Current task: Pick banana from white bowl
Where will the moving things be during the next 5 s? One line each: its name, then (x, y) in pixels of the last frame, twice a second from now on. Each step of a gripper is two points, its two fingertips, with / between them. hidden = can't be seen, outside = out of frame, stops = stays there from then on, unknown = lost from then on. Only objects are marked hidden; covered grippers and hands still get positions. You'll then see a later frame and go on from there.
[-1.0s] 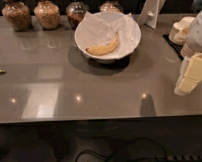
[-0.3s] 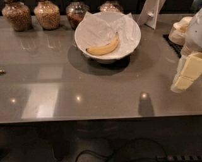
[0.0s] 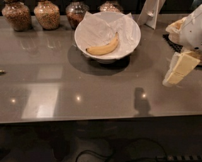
robot gripper: (166, 84)/(166, 29) (149, 69)/(149, 16) (133, 55)/(132, 5) (122, 47)/(119, 0) (122, 47)/(116, 0) (122, 45)/(108, 3) (120, 44)/(106, 11) (116, 46)/(108, 28) (114, 52)/(108, 34) (111, 54)/(105, 38) (109, 53)/(105, 40)

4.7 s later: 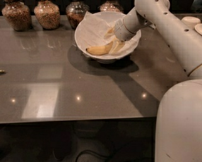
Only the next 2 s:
yellow banana: (105, 48) (105, 48) (106, 46) (106, 44) (106, 42)
robot gripper: (110, 54)/(105, 38) (109, 53)/(105, 42) (109, 51)/(105, 42) (110, 49)/(106, 39) (111, 46)/(107, 37)

